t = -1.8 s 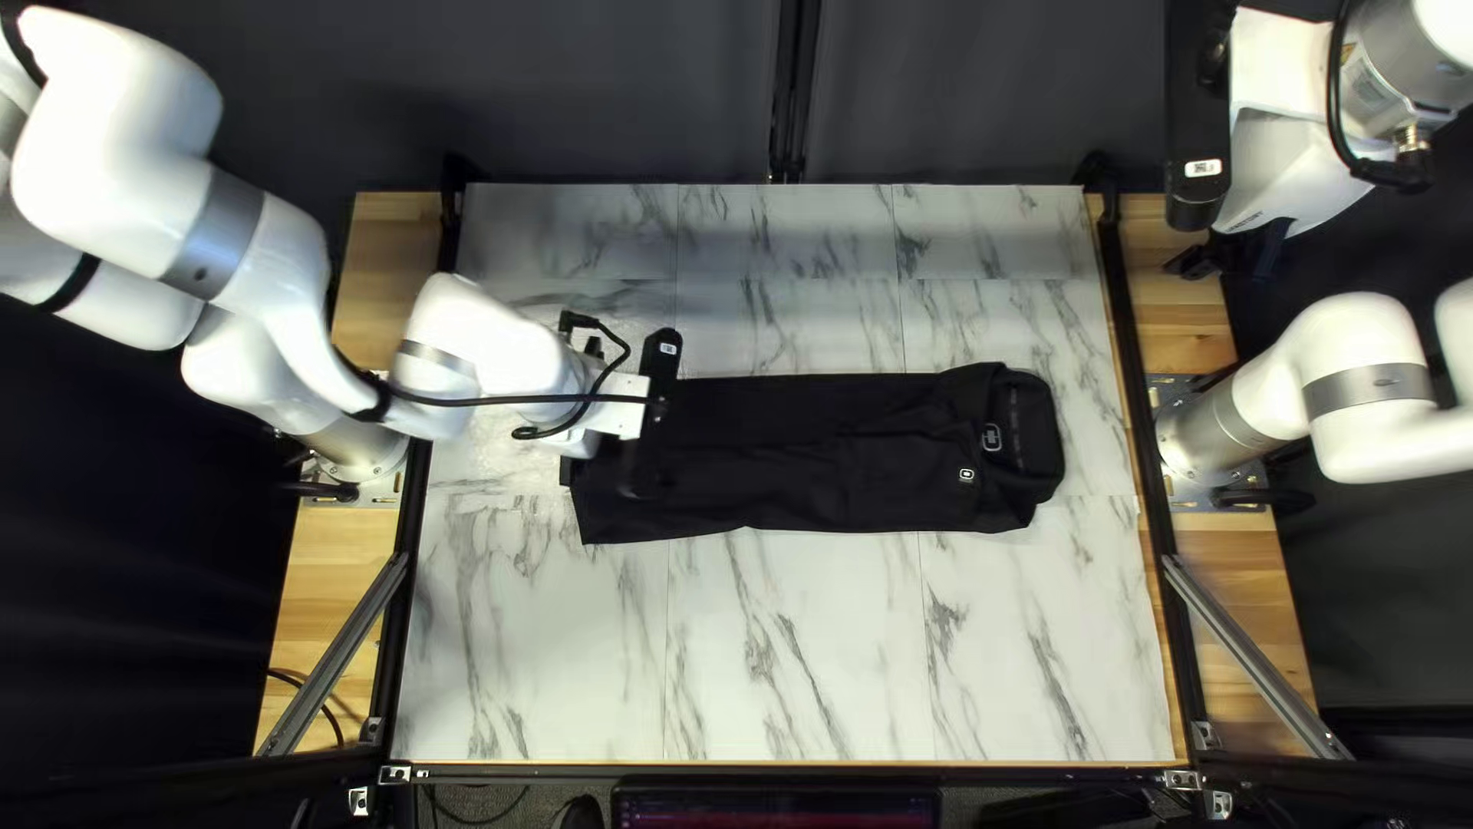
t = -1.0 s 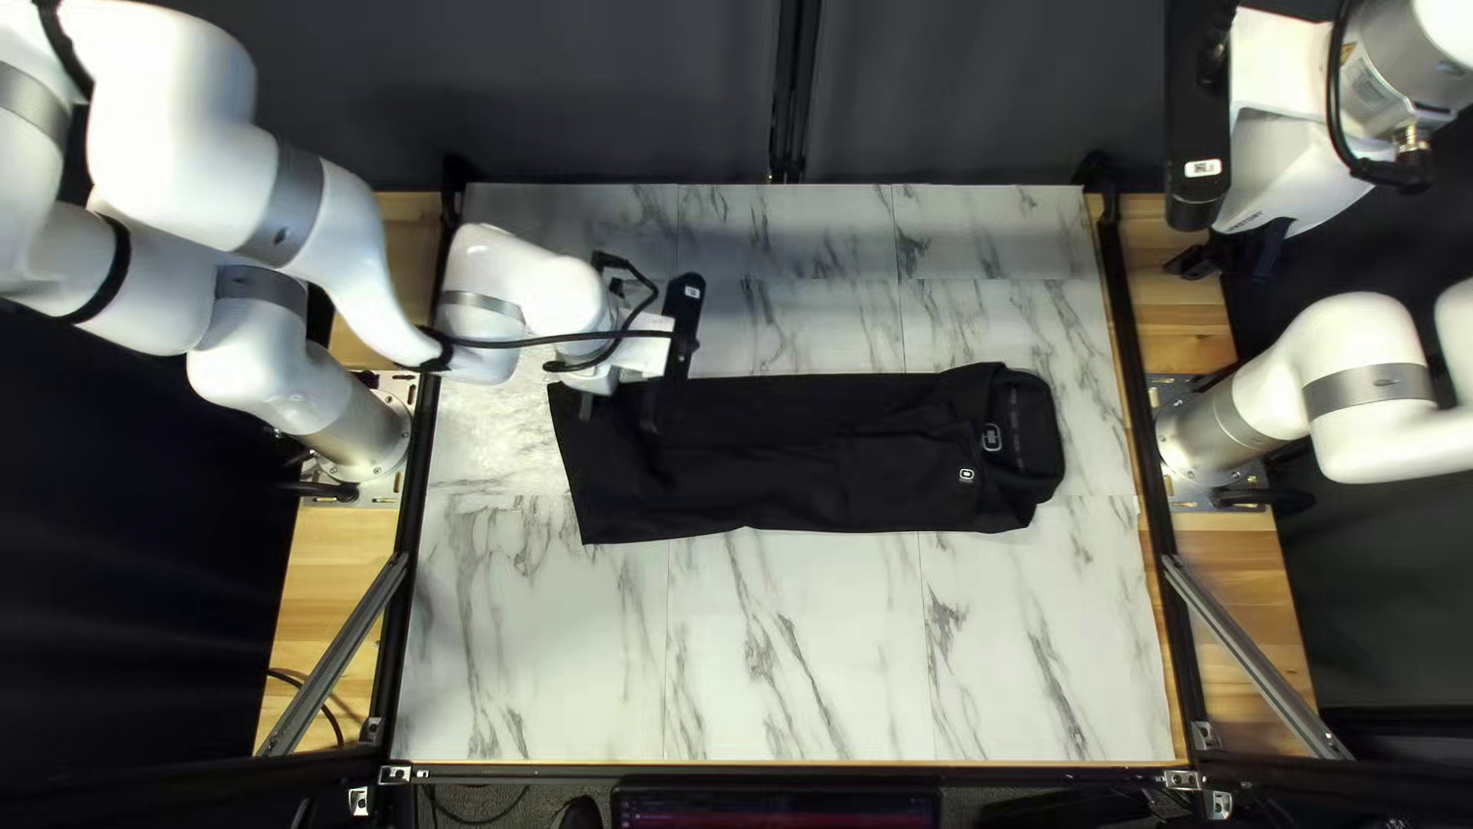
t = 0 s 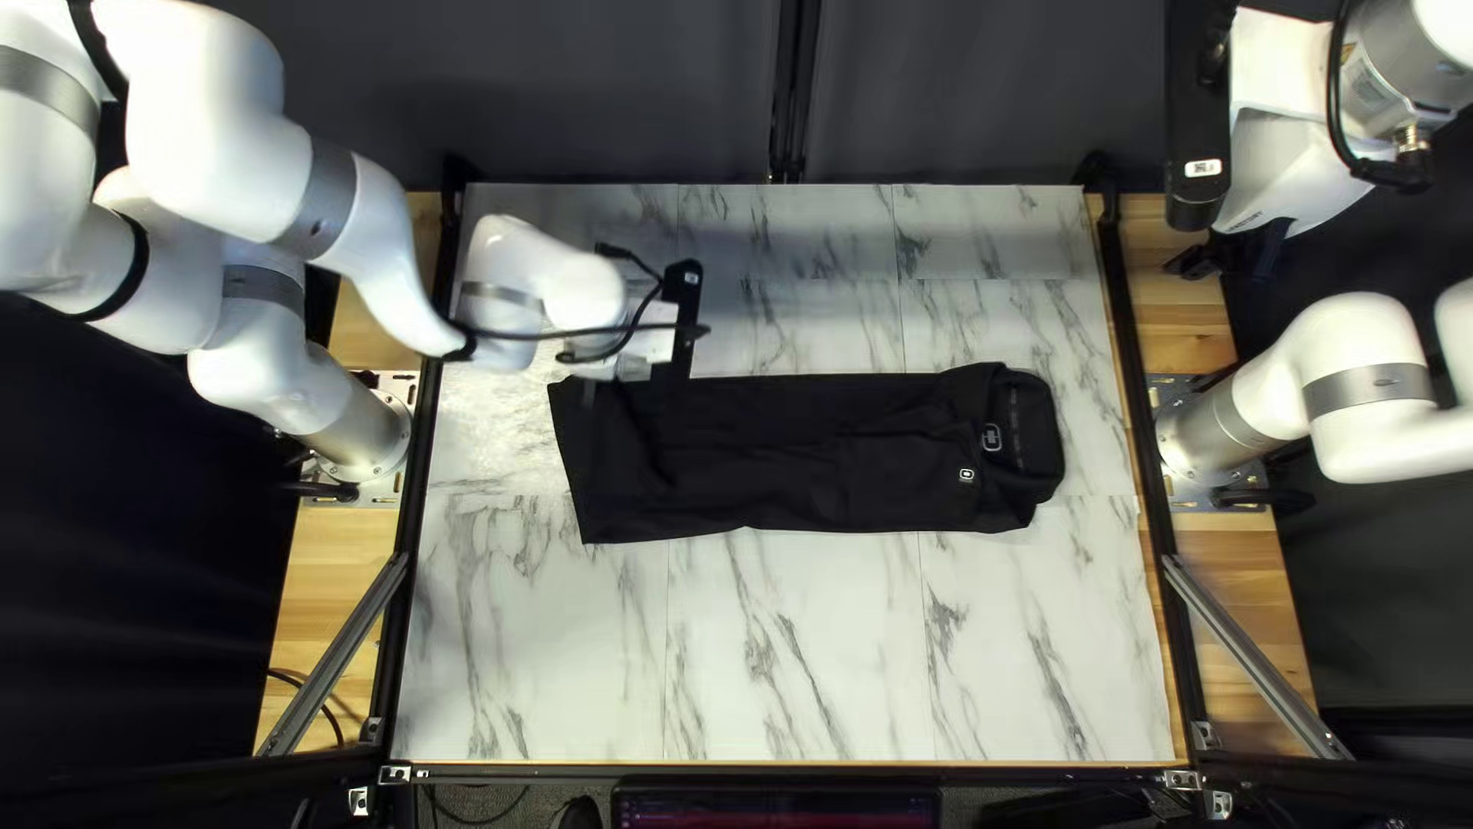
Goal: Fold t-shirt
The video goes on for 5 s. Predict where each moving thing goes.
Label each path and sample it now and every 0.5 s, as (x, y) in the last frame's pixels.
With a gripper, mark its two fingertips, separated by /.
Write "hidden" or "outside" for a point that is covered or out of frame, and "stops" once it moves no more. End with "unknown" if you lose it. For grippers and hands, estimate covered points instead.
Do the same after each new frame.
left gripper: (592, 408)/(635, 412) (577, 444)/(622, 446) (563, 480)/(608, 480) (620, 502)/(652, 495) (682, 495)/(704, 482) (696, 485)/(714, 473) (697, 478)/(711, 467) (698, 472)/(709, 464) (715, 486)/(724, 480) (730, 493)/(739, 486) (752, 493)/(761, 487)

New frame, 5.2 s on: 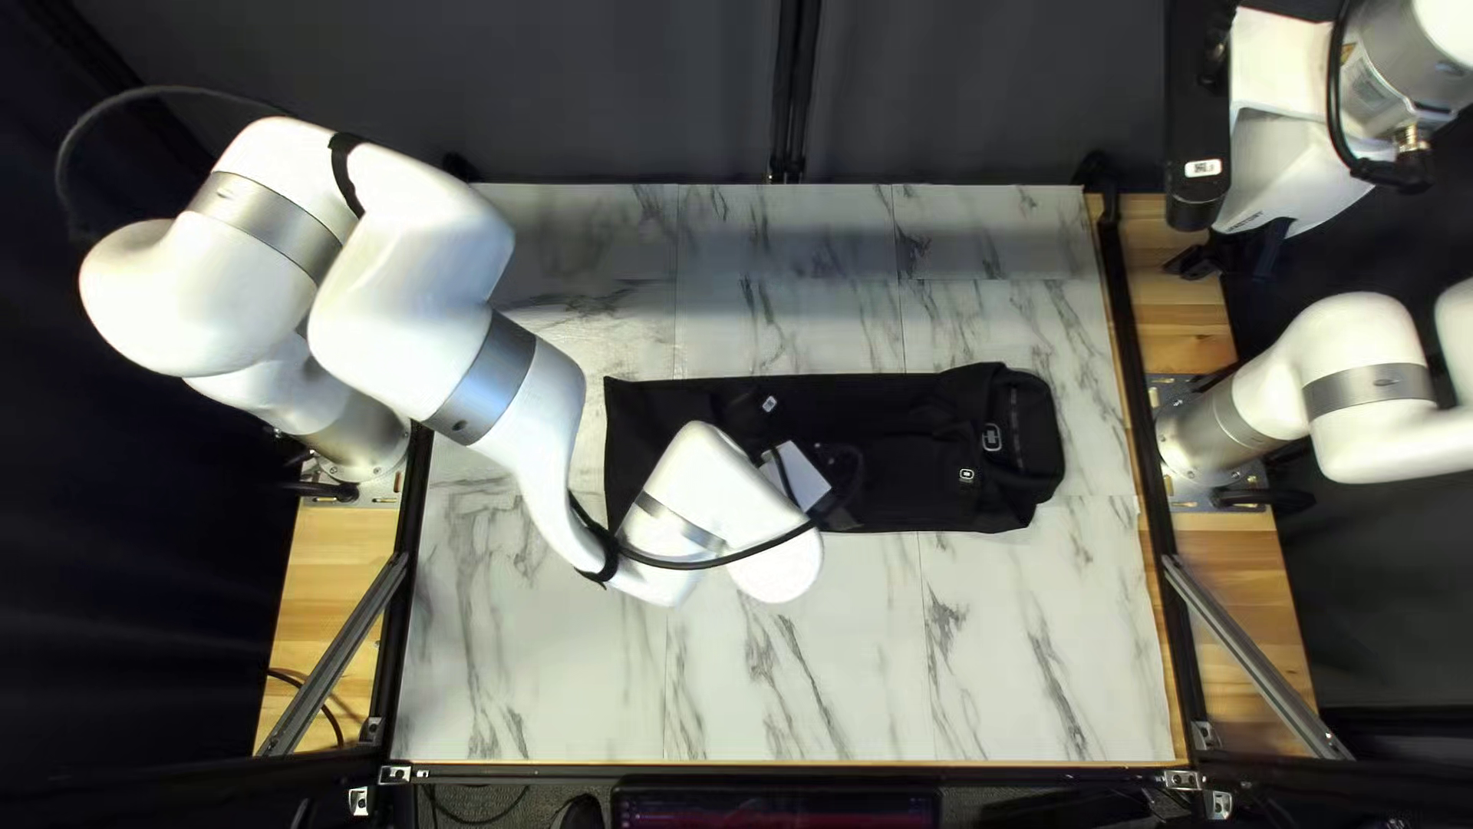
left gripper: (759, 493)/(769, 486) (800, 491)/(809, 484) (812, 493)/(829, 482) (784, 490)/(814, 474) (738, 466)/(778, 457) (698, 415)/(742, 426) (721, 420)/(756, 429) (744, 425)/(771, 433) (764, 429)/(784, 436) (760, 438)/(781, 444) (731, 456)/(760, 460)

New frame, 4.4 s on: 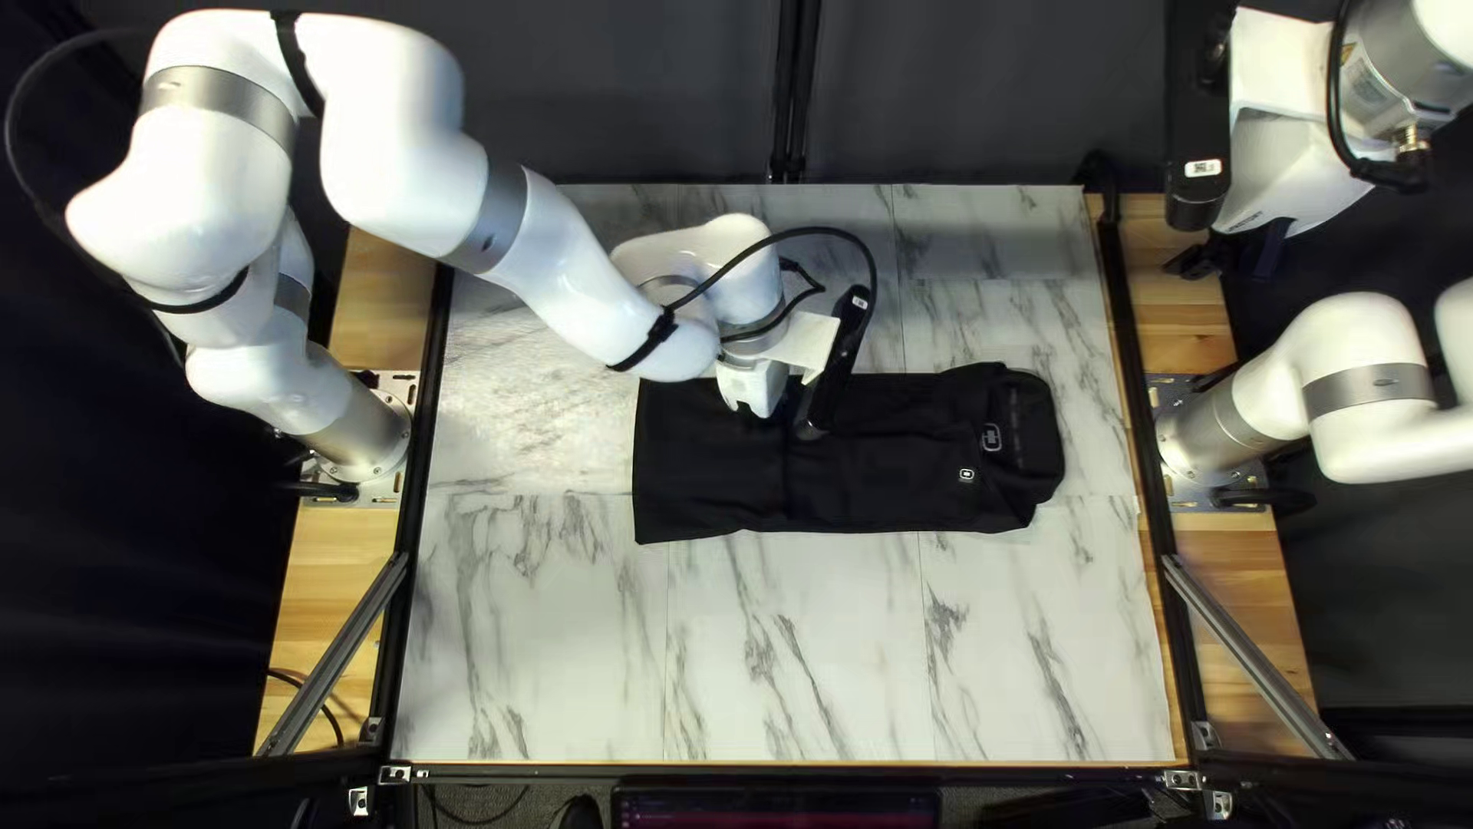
left gripper: (769, 433)/(787, 440) (739, 451)/(766, 456) (710, 469)/(745, 472) (680, 487)/(724, 488) (735, 498)/(775, 495) (764, 501)/(798, 495) (779, 495)/(795, 492) (786, 493)/(799, 490) (794, 491)/(803, 488) (817, 493)/(826, 490) (809, 495)/(841, 491)

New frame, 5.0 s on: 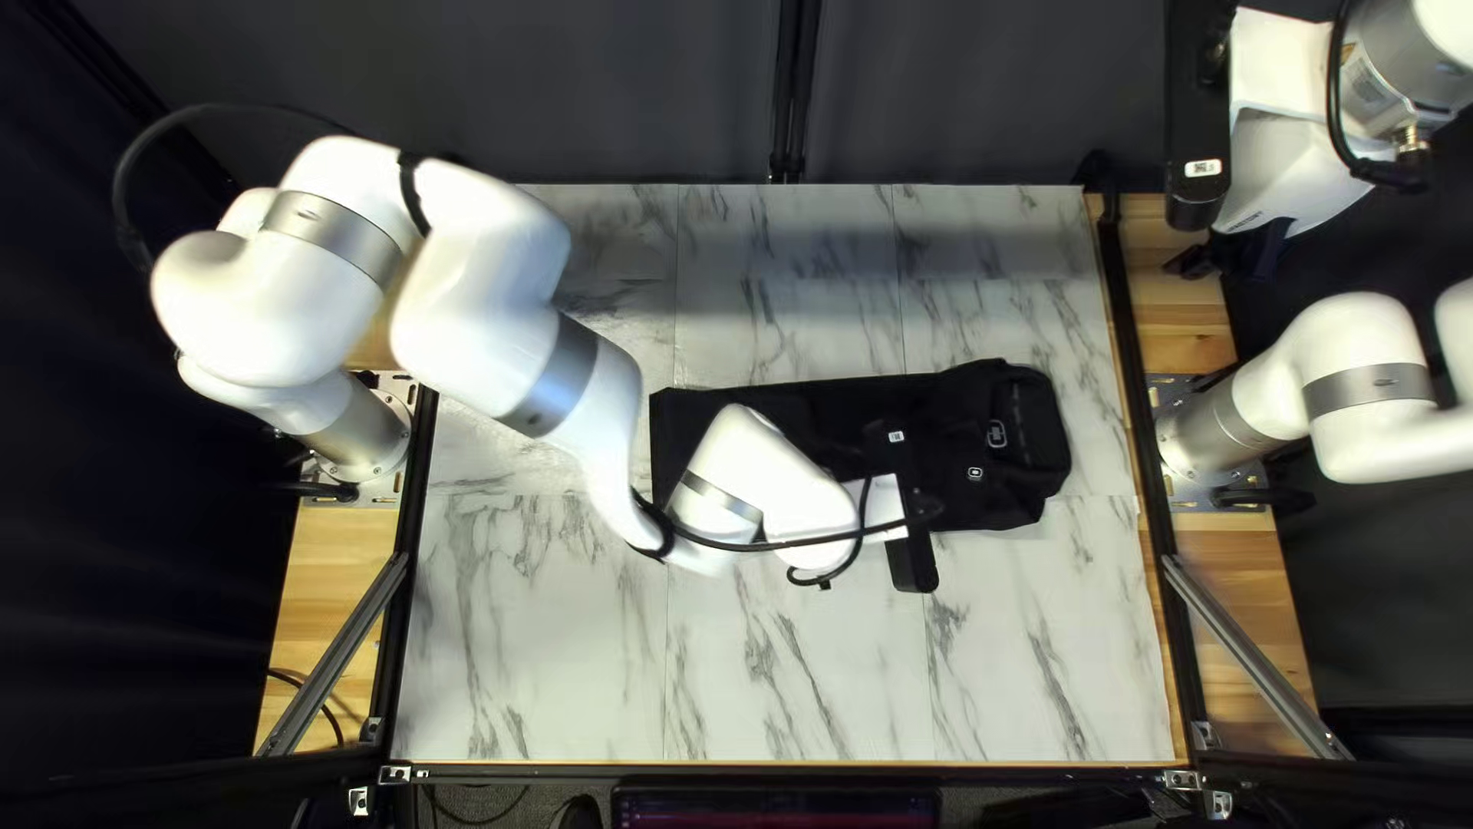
left gripper: (808, 495)/(842, 491) (799, 475)/(836, 473) (791, 454)/(830, 456) (783, 434)/(824, 438) (795, 434)/(823, 439) (806, 435)/(822, 440) (810, 436)/(828, 441) (761, 442)/(801, 445) (615, 382)/(648, 377) (431, 320)/(468, 311) (387, 322)/(430, 306)

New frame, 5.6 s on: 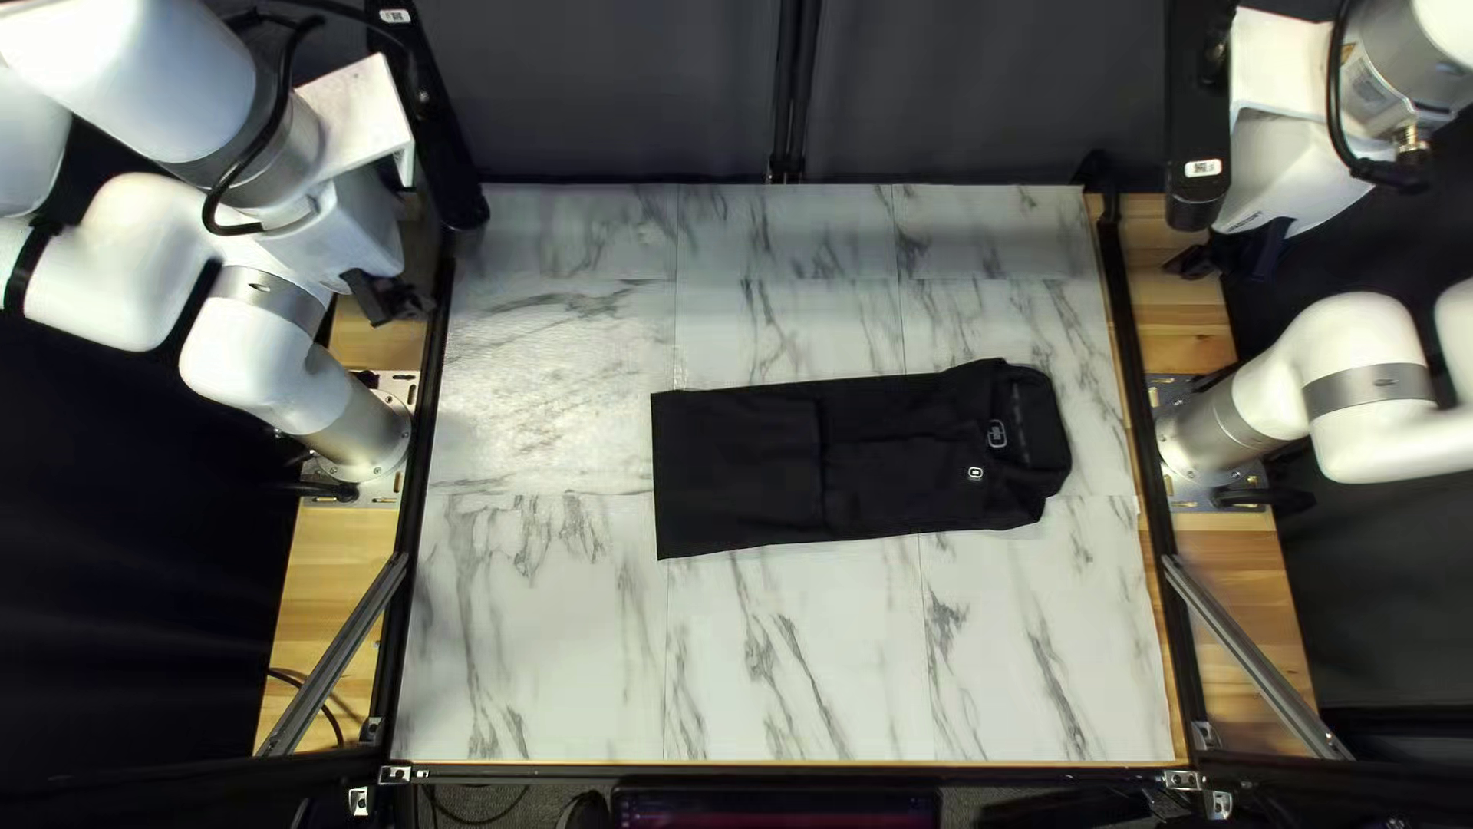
right gripper: (1167, 267)/(1204, 274) (1167, 267)/(1204, 274) (1086, 373)/(1128, 382) (1045, 494)/(1086, 504) (1039, 508)/(1081, 517) (1007, 503)/(1048, 501) (998, 500)/(1027, 496) (1001, 499)/(1018, 496) (1000, 497)/(1027, 493) (999, 496)/(1036, 489) (1056, 466)/(1097, 469)

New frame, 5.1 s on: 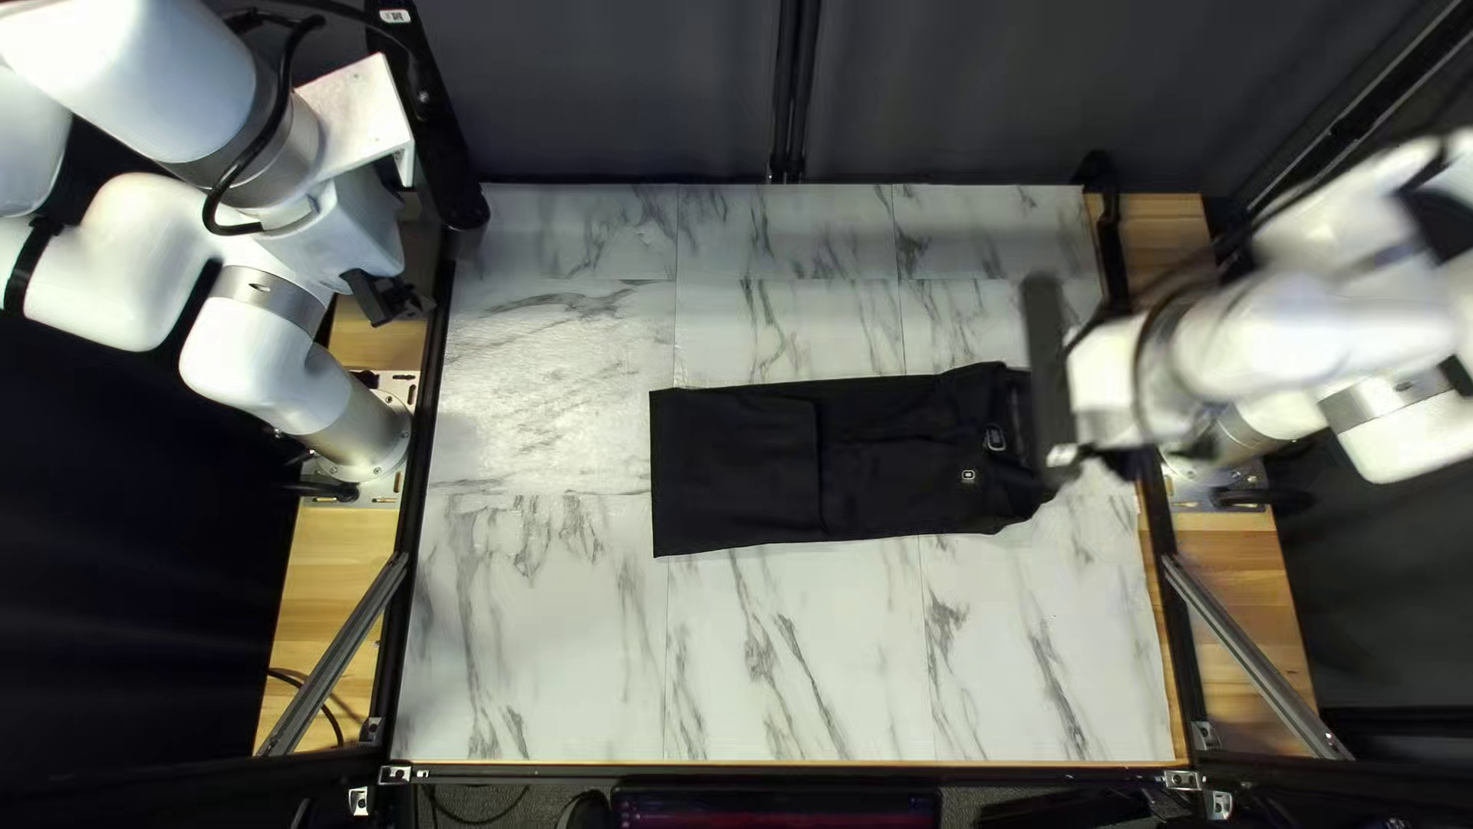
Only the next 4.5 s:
left gripper: (387, 322)/(430, 306) (387, 322)/(430, 306) (395, 325)/(437, 308) (449, 355)/(489, 340) (559, 444)/(600, 437) (609, 433)/(643, 442) (670, 414)/(692, 446) (672, 420)/(688, 454) (678, 427)/(688, 460) (683, 434)/(688, 467)
right gripper: (1075, 456)/(1116, 463) (1143, 394)/(1187, 403) (1194, 348)/(1241, 357) stops

